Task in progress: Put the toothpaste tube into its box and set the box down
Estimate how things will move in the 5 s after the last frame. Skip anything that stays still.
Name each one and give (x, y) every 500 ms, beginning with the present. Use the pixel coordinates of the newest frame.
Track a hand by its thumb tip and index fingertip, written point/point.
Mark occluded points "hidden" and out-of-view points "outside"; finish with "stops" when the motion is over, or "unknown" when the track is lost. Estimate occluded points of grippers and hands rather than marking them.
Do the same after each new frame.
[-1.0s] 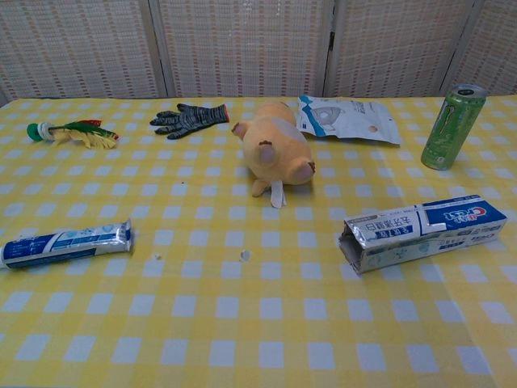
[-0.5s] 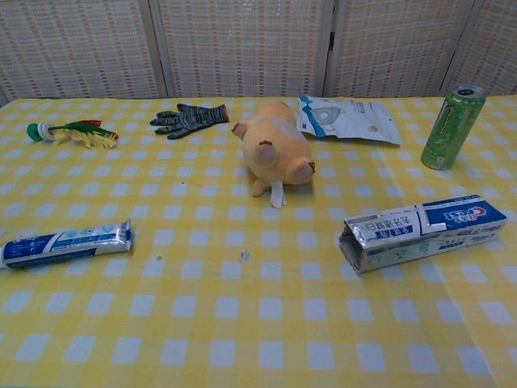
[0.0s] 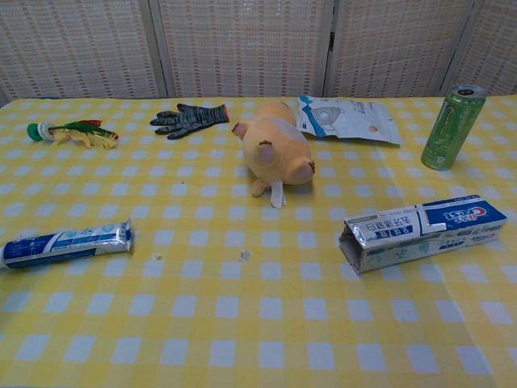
blue and white toothpaste tube: (64, 245) (64, 245) (64, 245) (66, 241) (80, 218) (75, 194) (56, 181) (44, 164) (37, 102) (83, 33) (139, 21)
Crest toothpaste box: (422, 233) (422, 233) (422, 233) (422, 233) (422, 233) (422, 233) (422, 232) (420, 227) (390, 185) (320, 177) (261, 168)
left robot hand: outside (45, 254)/(63, 214) (74, 260)/(89, 222) (92, 250)/(99, 221) (95, 222)/(95, 187) (67, 198)/(68, 163) (45, 185)/(47, 146) (29, 159)/(29, 121) outside outside outside
right robot hand: outside outside outside outside outside (507, 217)/(475, 165) (463, 244)/(426, 199) (442, 237)/(421, 202) (415, 205)/(405, 166) (348, 209)/(344, 167) (291, 205)/(291, 164)

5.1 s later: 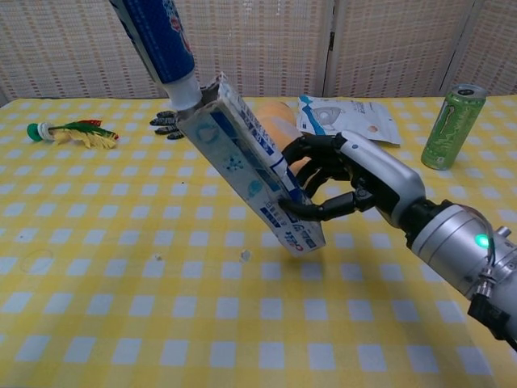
blue and white toothpaste tube: (149, 21) (152, 16) (166, 7) (179, 3) hidden hidden hidden hidden hidden hidden hidden
Crest toothpaste box: (250, 166) (233, 152) (239, 145) (247, 105) (259, 81) (240, 87) (249, 96) (300, 136) (370, 196) (415, 237) (427, 249)
right robot hand: (280, 203)/(281, 162) (263, 184)/(266, 145) (267, 183)/(272, 142) (272, 153)/(280, 109) (279, 125)/(290, 78) (263, 130)/(274, 82) (276, 140)/(285, 90) (332, 173)/(330, 123) (395, 220)/(381, 173) (435, 252)/(409, 201) (445, 256)/(407, 183)

